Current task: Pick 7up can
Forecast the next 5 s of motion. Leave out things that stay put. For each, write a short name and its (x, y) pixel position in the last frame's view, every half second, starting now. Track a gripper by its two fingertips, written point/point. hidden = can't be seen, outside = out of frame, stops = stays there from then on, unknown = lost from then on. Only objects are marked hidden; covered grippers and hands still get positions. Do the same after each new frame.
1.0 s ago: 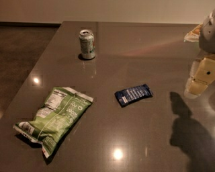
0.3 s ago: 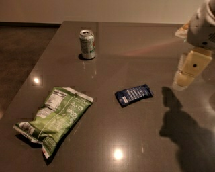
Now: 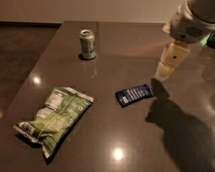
7up can: (87, 45) (87, 45) (87, 45) (87, 45) (87, 45) (87, 45) (87, 45) (87, 45) (87, 45) (87, 42) (89, 38)
robot gripper: (160, 79)/(163, 30) (134, 70)/(145, 29) (119, 64)/(131, 28) (106, 60)/(119, 27) (91, 55)/(106, 26) (84, 53)/(99, 26) (80, 52)/(95, 27) (80, 50)/(93, 30) (80, 48)/(91, 33) (82, 44)/(90, 33) (84, 40)/(91, 29)

